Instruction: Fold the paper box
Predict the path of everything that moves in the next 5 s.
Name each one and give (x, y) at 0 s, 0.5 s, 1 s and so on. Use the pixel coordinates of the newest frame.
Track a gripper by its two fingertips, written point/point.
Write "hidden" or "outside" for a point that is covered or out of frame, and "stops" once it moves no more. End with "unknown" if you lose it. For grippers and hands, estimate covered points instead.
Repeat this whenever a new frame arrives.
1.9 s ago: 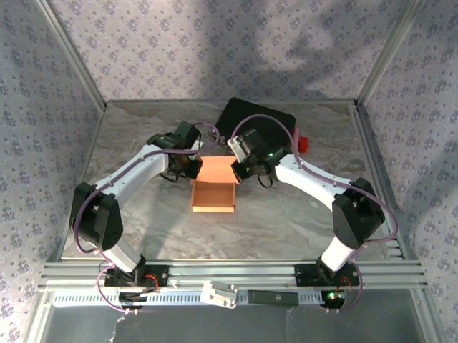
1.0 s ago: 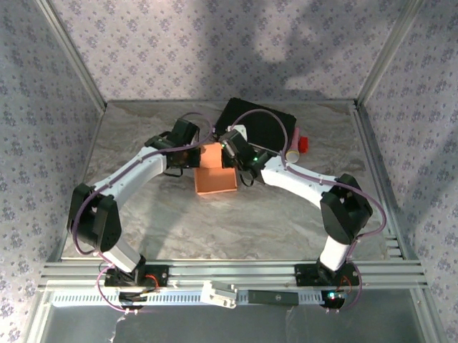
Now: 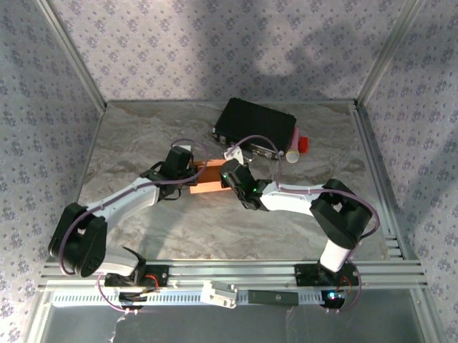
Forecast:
orange paper box: (209, 177) (212, 185) (213, 194) (228, 189) (227, 193) stops
robot's left gripper: (192, 172)/(192, 172) (193, 181)/(193, 181) (198, 183)/(198, 183) (204, 184)/(204, 184) (205, 185)/(205, 185) (207, 192)/(211, 193) (203, 201)/(214, 201) (194, 202)/(203, 201) (201, 171)/(208, 169) (210, 183)/(215, 183) (211, 189)/(216, 189)
robot's right gripper: (227, 167)/(228, 166) (225, 177)/(230, 176) (220, 191)/(234, 188) (220, 208)/(234, 207) (222, 211)/(235, 209) (243, 200)/(255, 204) (244, 198)/(253, 207) (240, 181)/(245, 188) (235, 180)/(240, 182) (236, 186)/(241, 187) (238, 191)/(243, 192)

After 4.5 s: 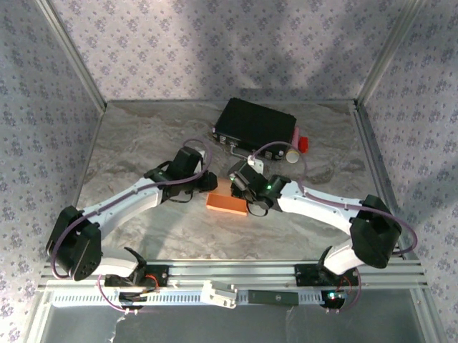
orange paper box: (228, 196) (228, 196) (228, 199) (229, 199) (230, 199) (225, 198) (223, 196) (223, 196) (223, 196) (221, 197) (218, 196)
robot's left gripper: (210, 183)/(215, 183) (211, 189)/(216, 189) (212, 198)/(217, 198) (213, 199)/(218, 198) (197, 180)/(207, 178) (204, 200)/(213, 198) (193, 195)/(202, 192) (197, 197)/(205, 194) (201, 196)/(205, 194) (201, 196)/(204, 195) (197, 196)/(199, 195)
robot's right gripper: (236, 186)/(241, 187) (238, 191)/(243, 192) (239, 197)/(244, 198) (241, 199)/(246, 199) (257, 194)/(269, 198) (238, 194)/(249, 199) (242, 187)/(253, 191) (243, 185)/(254, 190) (240, 189)/(250, 195) (237, 189)/(245, 195) (234, 190)/(242, 196)

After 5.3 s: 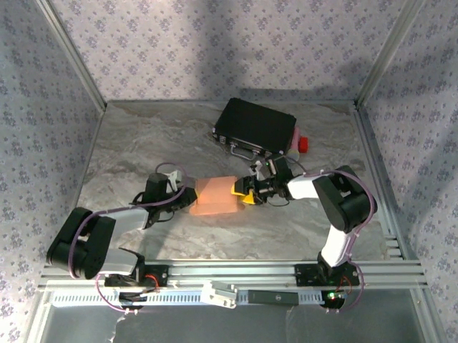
orange paper box: (215, 196) (215, 194) (217, 188) (225, 185) (233, 187) (236, 190) (235, 192) (231, 200) (225, 208) (219, 208) (218, 208)
robot's left gripper: (196, 195)/(197, 195) (197, 194)/(197, 193) (186, 198)/(193, 195) (202, 188)/(216, 202) (212, 189)/(221, 209) (219, 190)/(224, 203) (221, 192)/(224, 201) (217, 200)/(220, 210) (209, 208)/(212, 218) (205, 207)/(207, 216) (205, 207)/(208, 216)
robot's right gripper: (231, 192)/(240, 198) (226, 191)/(234, 197) (226, 186)/(230, 192) (233, 179)/(237, 188) (242, 182)/(246, 191) (243, 184)/(247, 193) (244, 182)/(250, 194) (269, 165)/(275, 173) (259, 178)/(269, 177) (244, 195)/(251, 189) (240, 196)/(246, 191)

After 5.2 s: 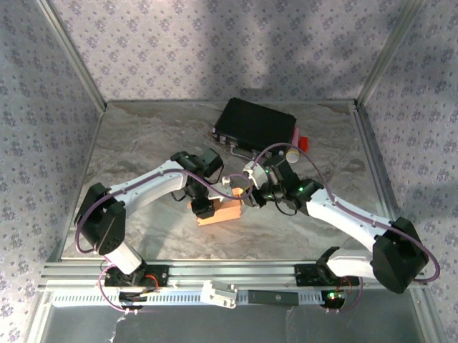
robot's left gripper: (206, 206)/(209, 215) (207, 205)/(209, 216) (206, 204)/(209, 216) (198, 183)/(207, 197) (187, 200)/(199, 208) (208, 212)/(209, 213) (212, 208)/(213, 208) stops
robot's right gripper: (241, 196)/(245, 192) (242, 194)/(242, 194) (238, 195)/(238, 194) (237, 194)/(238, 194) (237, 196)/(237, 195) (236, 196)/(237, 196) (236, 196)/(236, 196) (236, 198)/(236, 198) (236, 202)/(236, 202) (236, 204)/(236, 204) (235, 207)/(235, 207)

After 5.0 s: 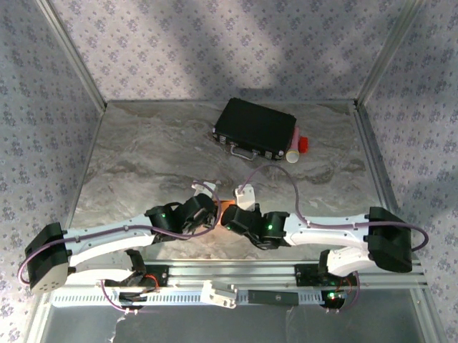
robot's left gripper: (214, 207)/(215, 208) (200, 202)/(211, 205) (179, 210)/(190, 211) (181, 212)/(191, 214) (187, 210)/(189, 210) (188, 209)/(189, 210) (189, 210)/(190, 210) stops

